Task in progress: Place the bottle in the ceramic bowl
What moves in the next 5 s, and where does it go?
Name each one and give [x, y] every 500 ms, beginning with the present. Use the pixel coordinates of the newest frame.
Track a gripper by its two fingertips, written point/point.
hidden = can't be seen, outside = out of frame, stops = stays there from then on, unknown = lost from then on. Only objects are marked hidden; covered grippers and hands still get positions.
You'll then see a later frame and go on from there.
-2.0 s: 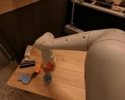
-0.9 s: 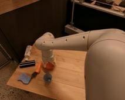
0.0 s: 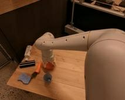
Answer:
robot's right gripper: [43, 66]/[55, 65] [43, 66]/[55, 65] [40, 62]/[52, 61] [31, 53]/[42, 51] [25, 50]/[35, 48] [23, 50]/[33, 48] [20, 51]/[30, 49] [20, 53]/[30, 51] [20, 54]/[30, 52] [21, 55]/[31, 53] [24, 51]/[27, 51]

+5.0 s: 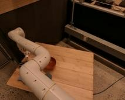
white plastic bottle: [28, 51] hidden hidden [41, 52] [41, 52] [42, 52] hidden hidden hidden [42, 52] [42, 52]
robot's right gripper: [24, 51]/[27, 51] [28, 48]/[29, 48] [30, 46]/[31, 46] [30, 45]/[34, 44] [29, 45]/[41, 43] [31, 45]/[43, 42] [31, 46]/[41, 41] [33, 49]/[40, 41] [32, 50]/[38, 43] [30, 53]/[36, 46] [33, 55]/[38, 47]

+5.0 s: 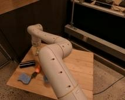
white plastic bottle: [42, 52] [42, 52] hidden [41, 53] [40, 51] [39, 50] [35, 47] [31, 49] [36, 54] [40, 58] [43, 61]
robot's right gripper: [33, 55]/[38, 47] [35, 59]/[39, 50] [36, 55]/[40, 46] [38, 57]/[42, 50] [37, 54]/[38, 52] [35, 47]/[36, 46] [31, 46]/[32, 46] [29, 48]/[29, 48] [34, 55]/[34, 55] [36, 59]/[36, 59] [37, 58]/[38, 57]

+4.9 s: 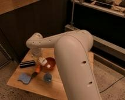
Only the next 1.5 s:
white plastic bottle: [43, 61] [45, 60] [46, 61] [47, 62]
robot's right gripper: [37, 58]/[37, 57] [38, 56]/[39, 56] [39, 59]/[43, 55] [38, 62]/[46, 53]

